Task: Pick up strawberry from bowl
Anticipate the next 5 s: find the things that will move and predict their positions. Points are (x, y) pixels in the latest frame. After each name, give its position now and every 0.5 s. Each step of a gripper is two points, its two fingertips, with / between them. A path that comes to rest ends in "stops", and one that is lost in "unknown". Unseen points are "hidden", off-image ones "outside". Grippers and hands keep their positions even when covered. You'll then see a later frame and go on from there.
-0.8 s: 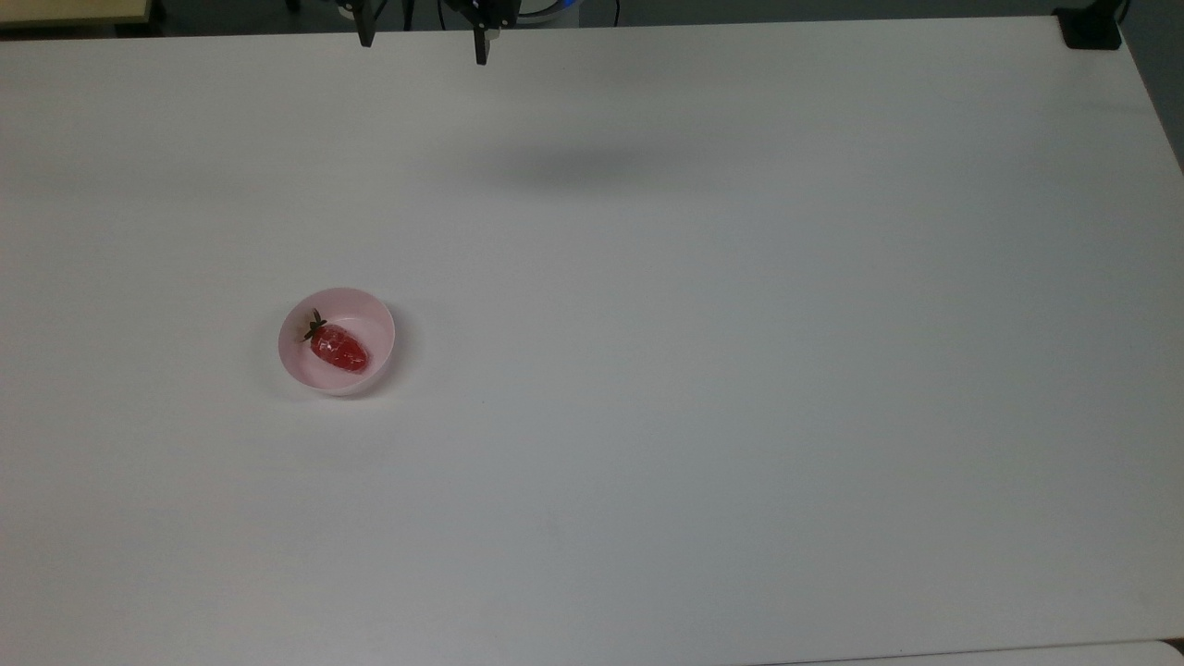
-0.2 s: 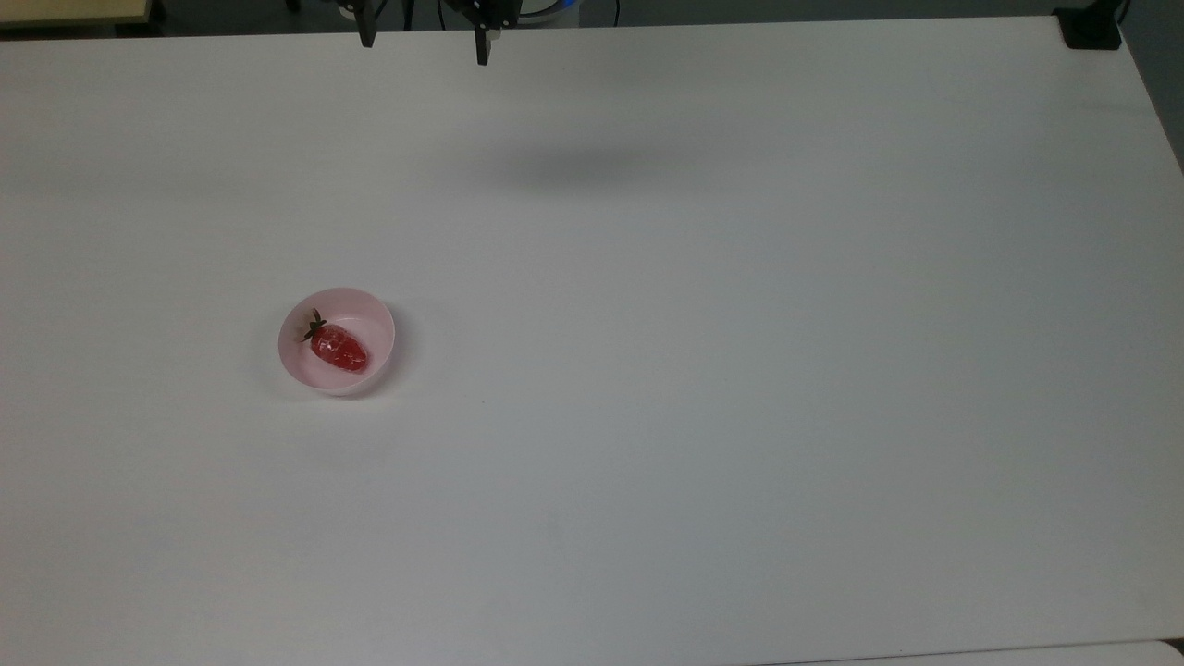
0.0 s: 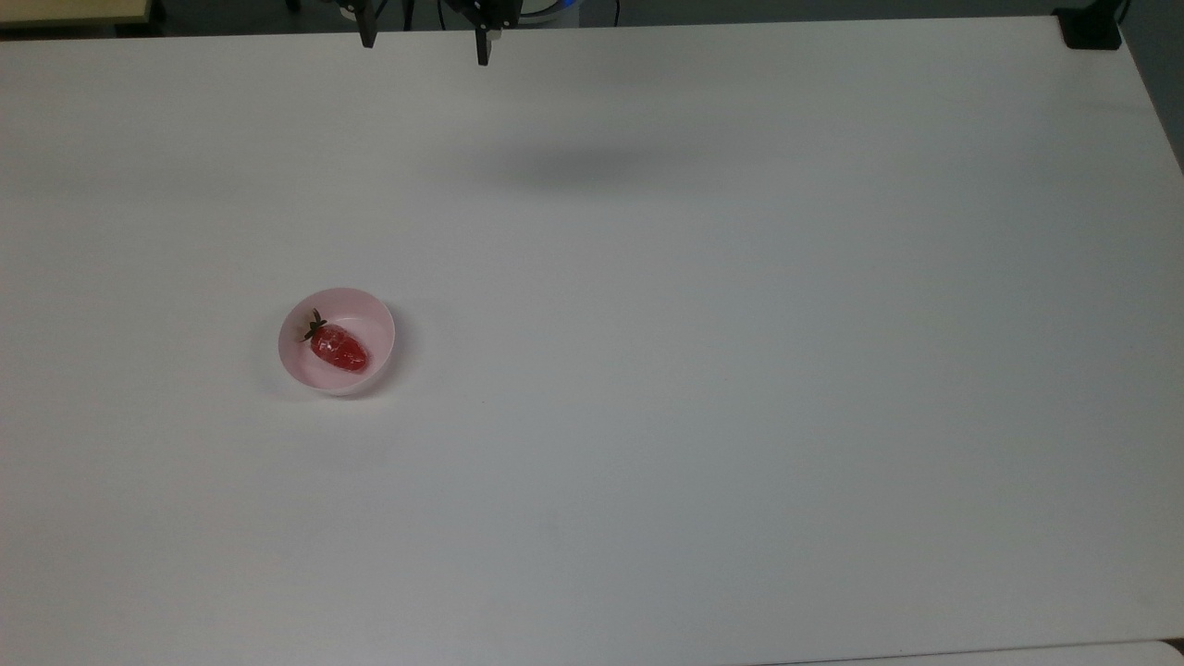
red strawberry: (337, 344) (337, 344) (337, 344) (337, 344) (339, 344) (341, 343) (337, 340) (327, 338) (289, 294) (211, 222) (150, 191)
gripper: (375, 41)/(478, 57) (327, 65)/(430, 69) (244, 199)/(340, 206) (261, 311)/(349, 311) (285, 343)/(368, 340) (311, 357)/(378, 353) (324, 359)/(359, 357) (313, 360)/(348, 359) (299, 338)/(336, 338) (194, 239)/(232, 240) (134, 214)/(169, 214)

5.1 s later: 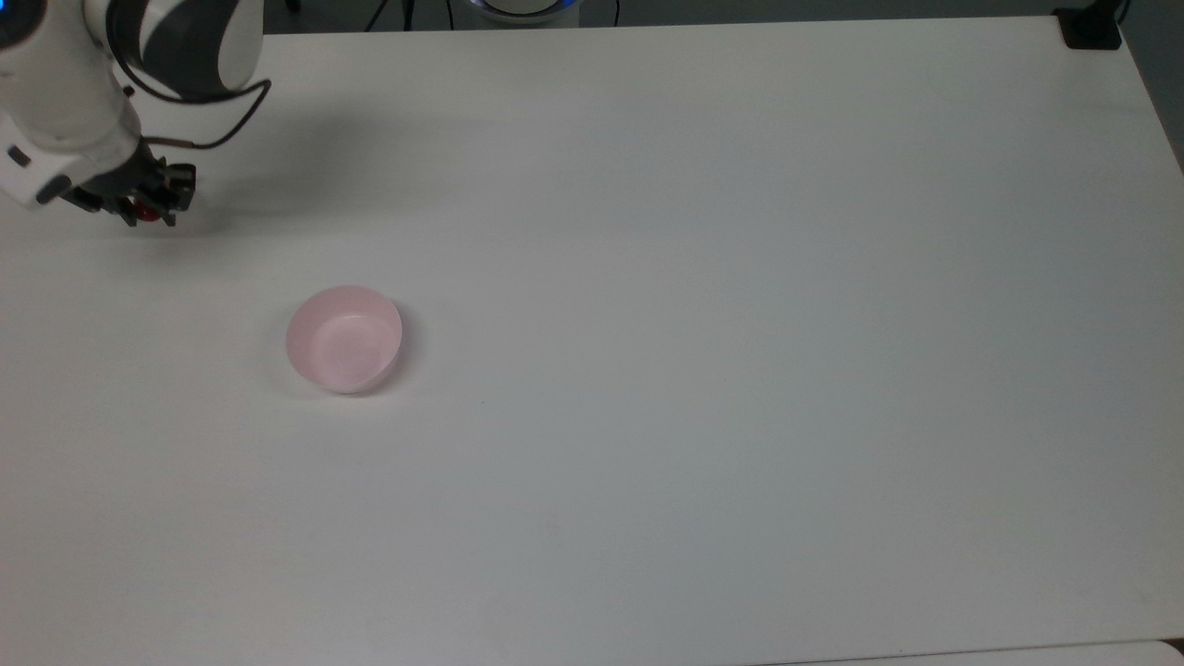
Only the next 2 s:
red strawberry: (146, 192) (170, 207) stops
gripper: (137, 222)/(170, 222) (138, 235)/(195, 233) (86, 216)/(175, 219) (164, 98)/(263, 104) (341, 50)/(440, 62)

